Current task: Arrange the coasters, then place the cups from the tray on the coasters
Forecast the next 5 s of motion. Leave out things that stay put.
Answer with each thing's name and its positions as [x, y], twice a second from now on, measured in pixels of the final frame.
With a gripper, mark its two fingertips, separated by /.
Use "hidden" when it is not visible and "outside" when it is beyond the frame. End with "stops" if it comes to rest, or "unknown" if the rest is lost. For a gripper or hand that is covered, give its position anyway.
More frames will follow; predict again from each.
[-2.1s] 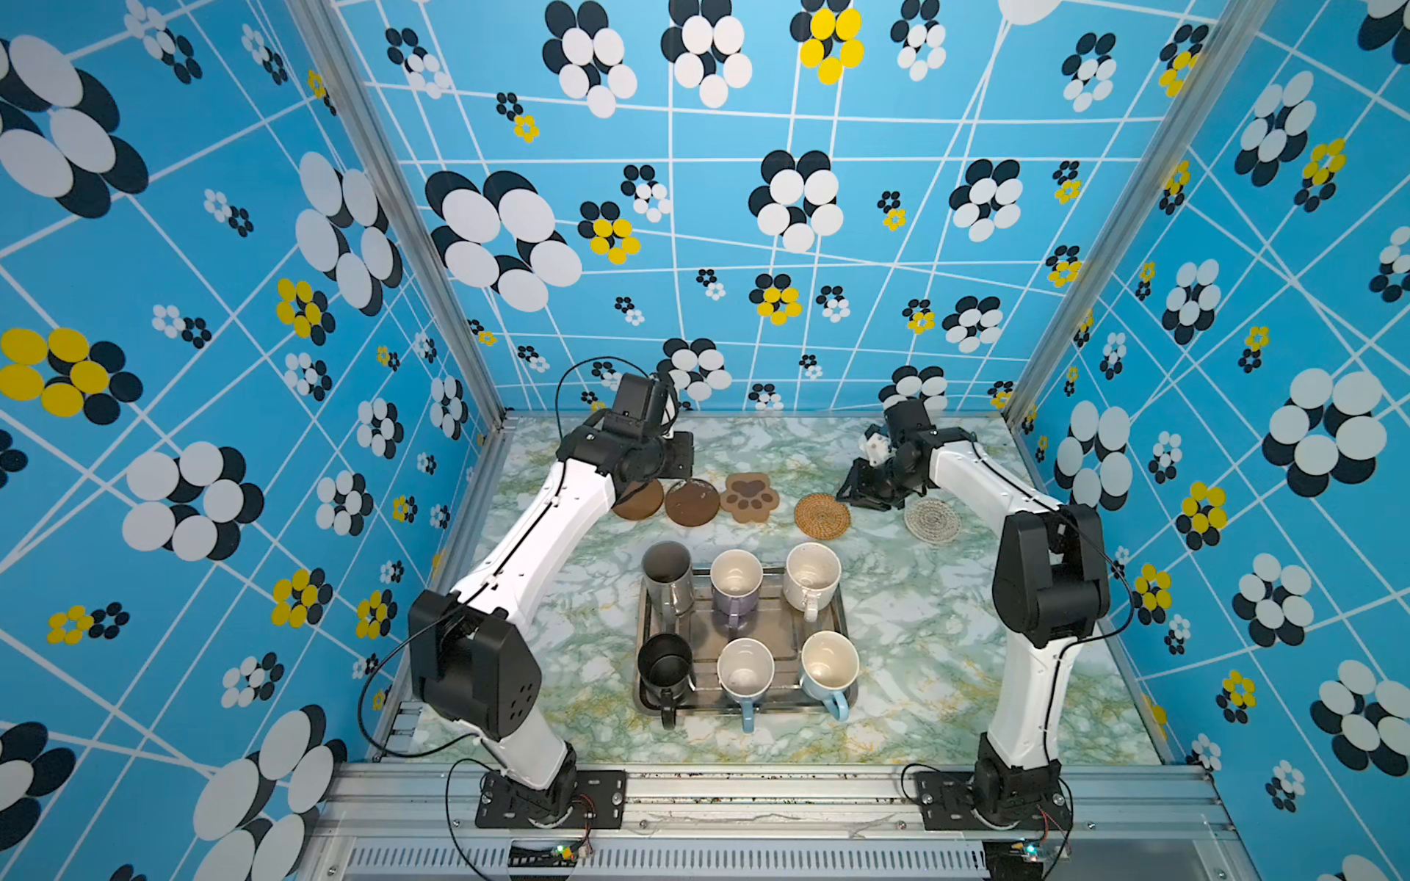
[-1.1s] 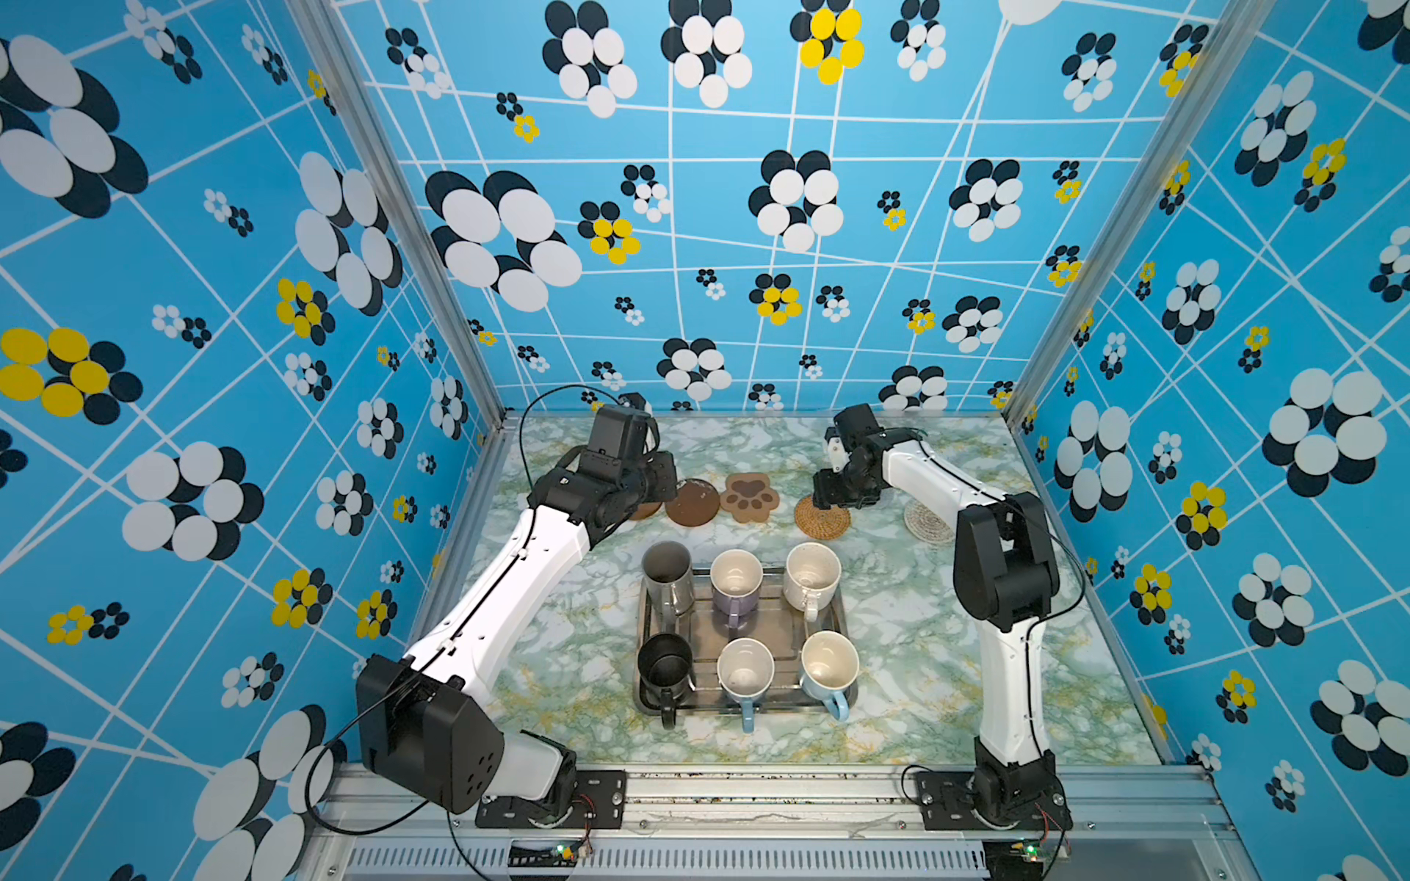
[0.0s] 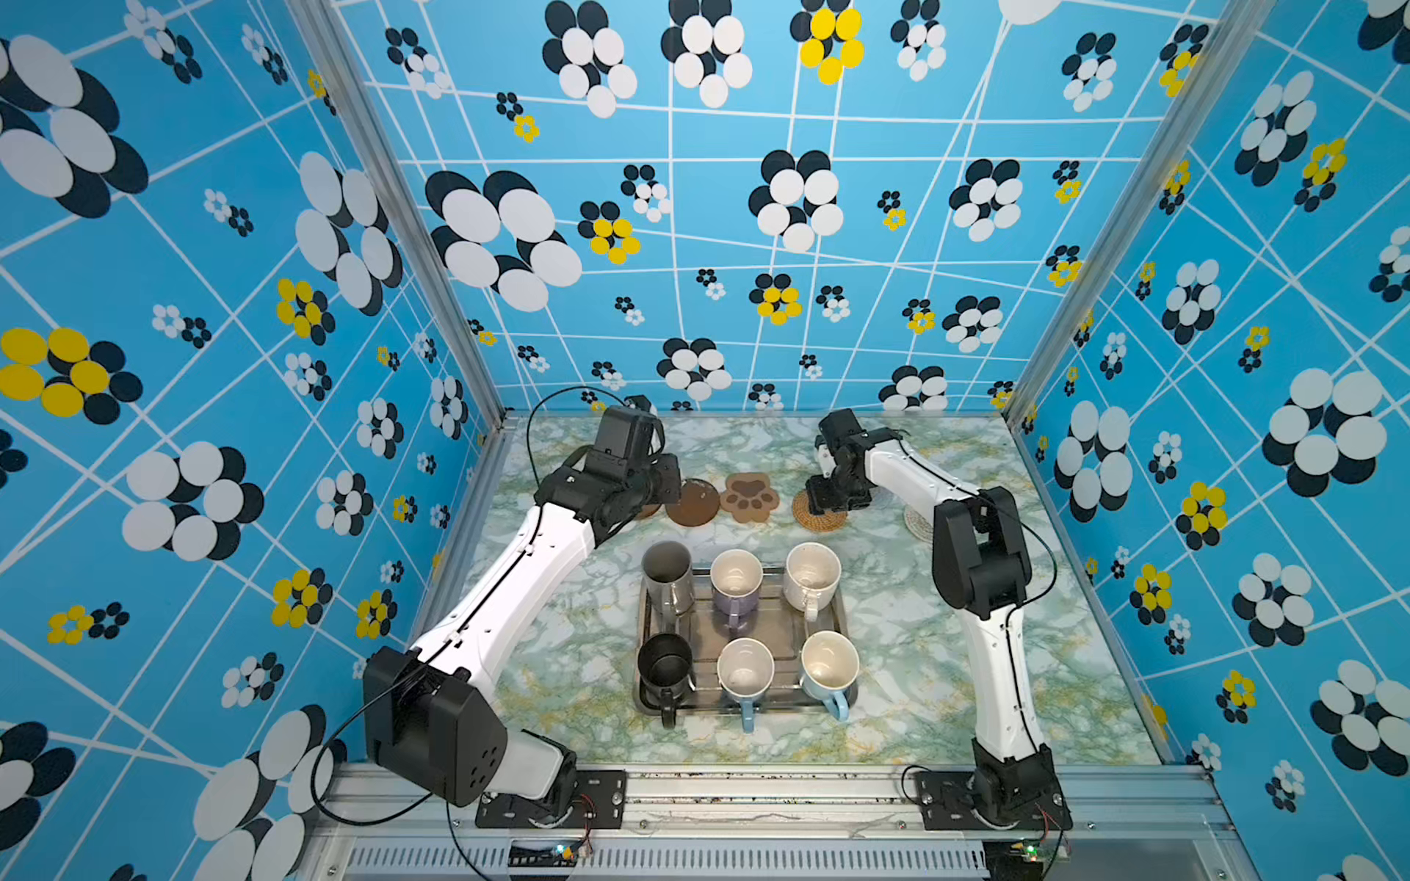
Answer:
robot's right gripper: [811, 511]/[839, 507] [805, 500]/[833, 496] [803, 497]/[831, 493] [802, 496]/[830, 492] [800, 497]/[828, 493] [795, 499]/[822, 494] [794, 495]/[823, 491] [825, 473]/[856, 471] [854, 467]/[885, 468] [850, 477]/[879, 478] [848, 485]/[877, 484]

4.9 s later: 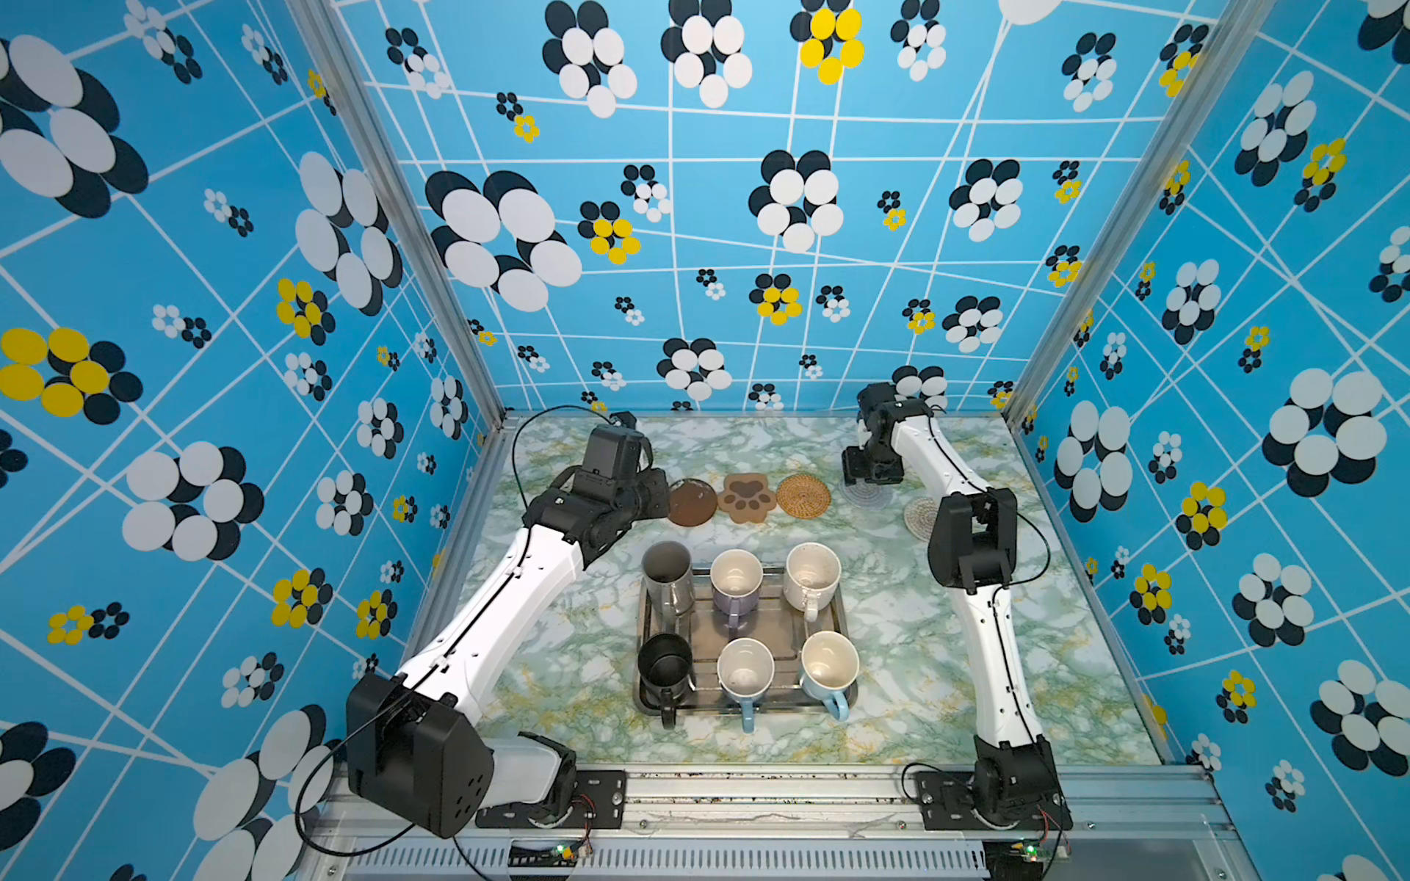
robot's right gripper: [848, 484]/[877, 483] [848, 490]/[877, 489] [837, 492]/[867, 490] [836, 491]/[866, 490] [840, 486]/[870, 485] [910, 500]/[944, 503] [908, 505]/[942, 510] [911, 513]/[945, 518] [913, 515]/[946, 520] [909, 507]/[941, 513] [903, 497]/[935, 504]

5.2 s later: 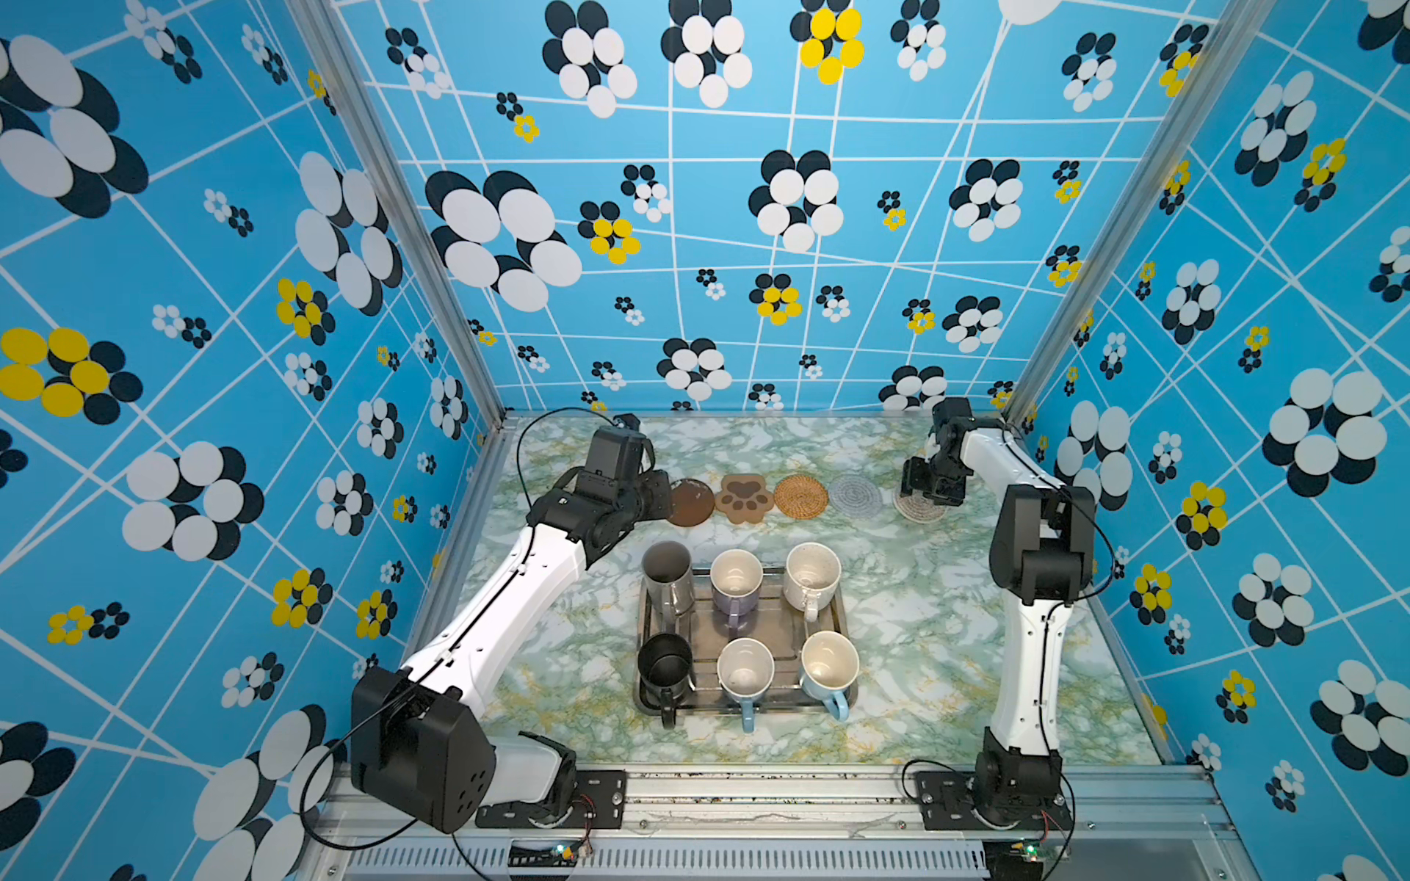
robot's left gripper: [654, 489]/[664, 488] [654, 489]/[664, 488] [654, 489]/[664, 488] [654, 489]/[664, 488] [653, 487]/[663, 486] [649, 489]/[659, 488] [642, 481]/[655, 480] [638, 457]/[665, 455] [662, 467]/[708, 466] [658, 498]/[712, 502] [647, 498]/[704, 503]
robot's right gripper: [901, 495]/[933, 502] [894, 491]/[925, 498] [891, 491]/[922, 498] [890, 491]/[921, 498] [890, 493]/[921, 499] [891, 493]/[924, 499] [898, 481]/[932, 487] [895, 477]/[931, 483] [868, 488]/[908, 490] [846, 515]/[887, 512] [816, 571]/[855, 565]

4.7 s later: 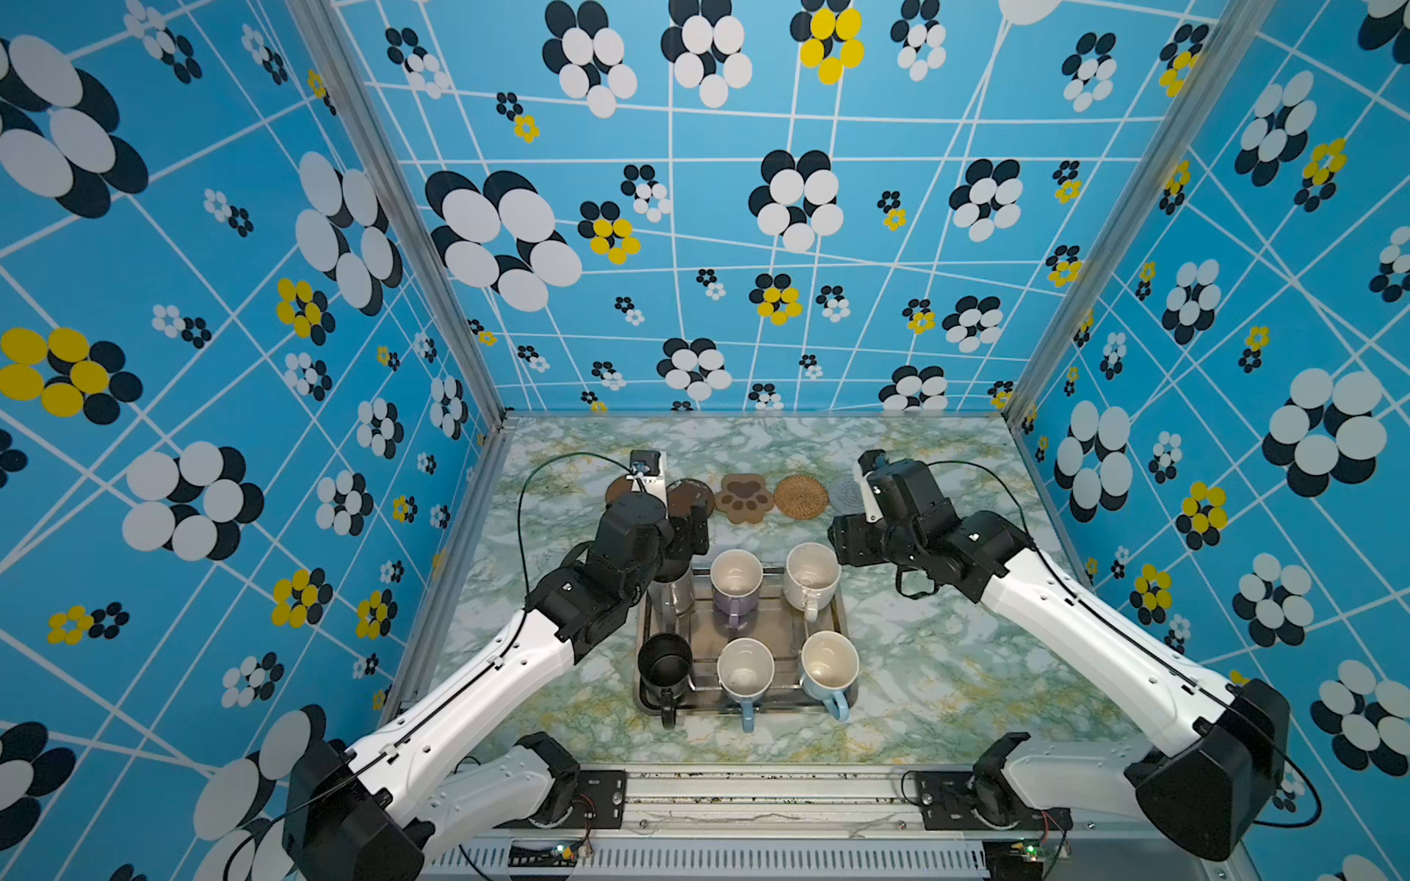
white mug: [811, 579] [811, 579] [811, 579] [811, 579] [811, 579] [811, 579] [811, 579] [814, 574] [822, 563] [842, 542] [872, 509]
robot's left gripper: [650, 498]/[706, 502] [646, 498]/[705, 503] [640, 500]/[699, 504] [628, 502]/[689, 505] stops
robot's right gripper: [830, 533]/[871, 528] [810, 584]/[848, 578] [802, 606]/[838, 602] [795, 611]/[826, 609] [799, 613]/[826, 612] [806, 610]/[825, 609] [813, 608]/[822, 608] [815, 607]/[824, 606] [820, 601]/[829, 600] [835, 576]/[844, 575] [869, 544]/[879, 544]

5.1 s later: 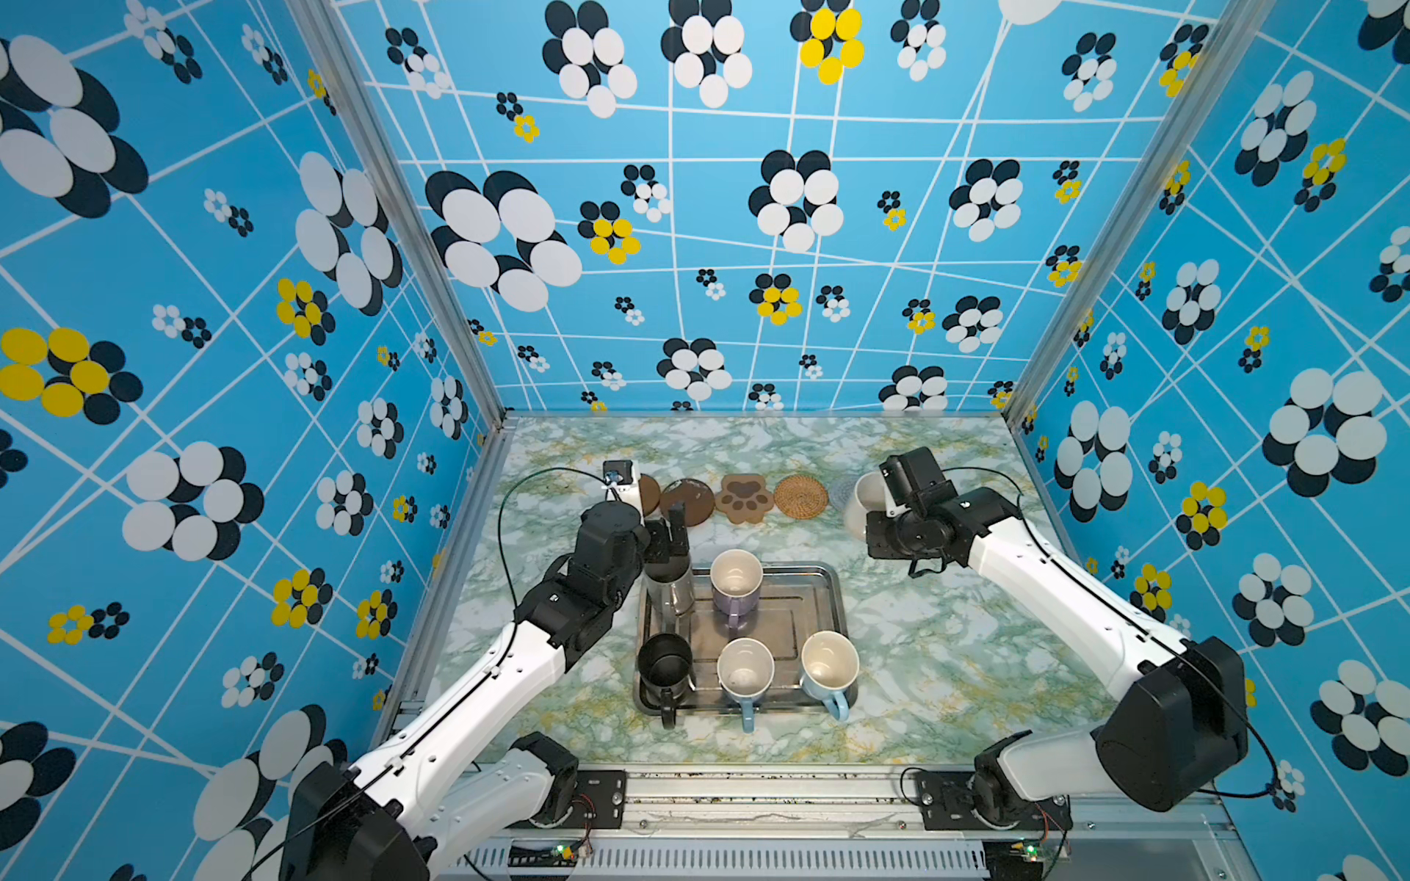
white mug: [877, 504] [906, 484] [932, 474] [928, 476] [921, 480] [919, 482] stops
robot's right gripper: [874, 540]/[884, 540] [904, 511]/[913, 511] [929, 496]/[938, 497] [924, 496]/[932, 498] [918, 496]/[927, 498] [916, 501]/[925, 502] stops

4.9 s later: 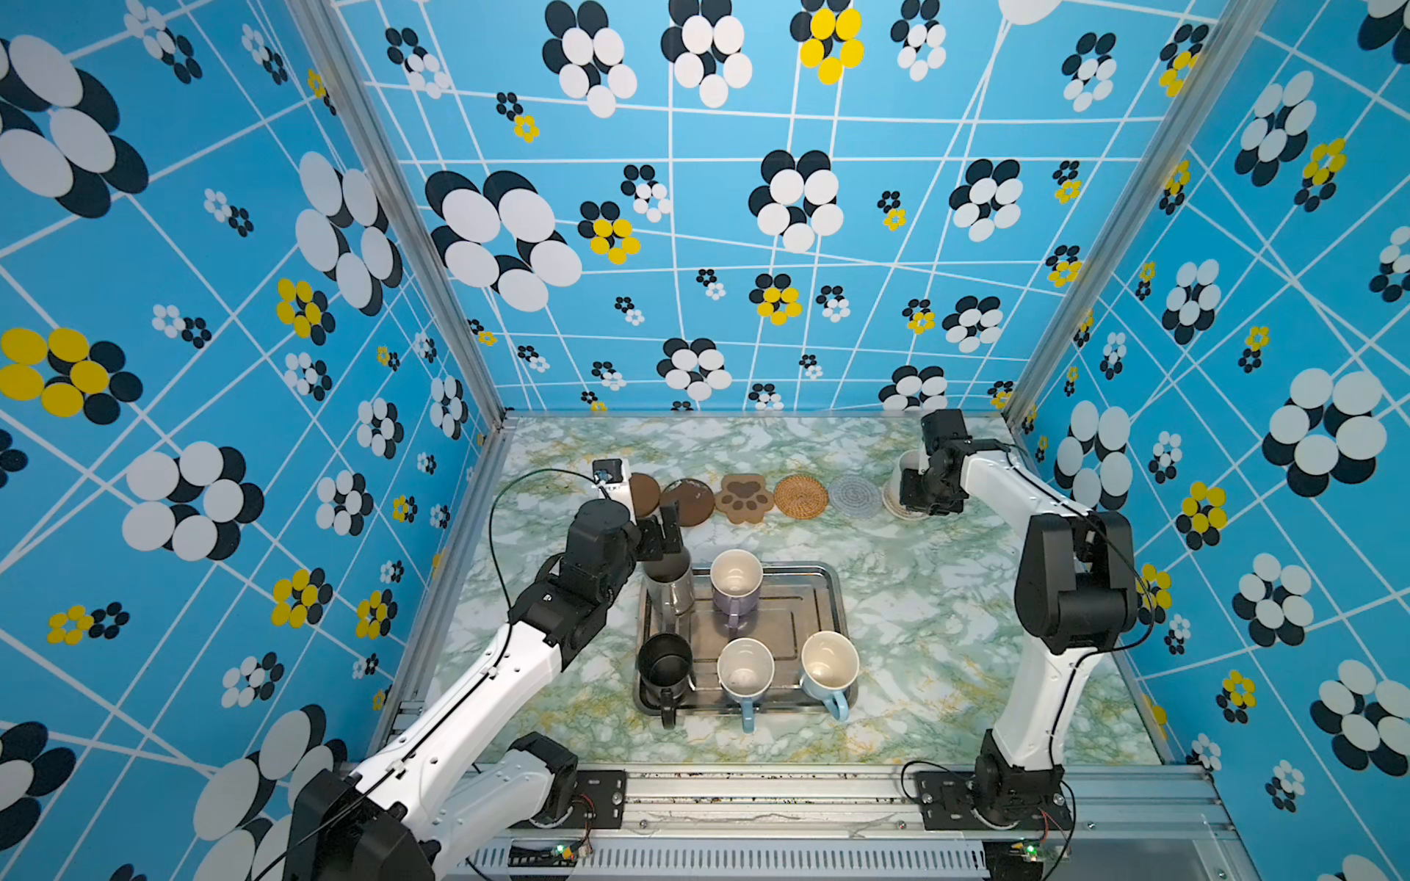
robot's left gripper: [618, 505]/[676, 503] [614, 507]/[673, 504] [612, 514]/[672, 511] [612, 523]/[669, 517] [628, 524]/[681, 522] [637, 562]/[683, 564] [646, 594]/[684, 596] [652, 600]/[683, 601] [659, 599]/[680, 599] stops
robot's right gripper: [908, 503]/[922, 505] [910, 496]/[940, 501] [901, 459]/[936, 466] [839, 447]/[871, 454] [832, 477]/[862, 485] stops

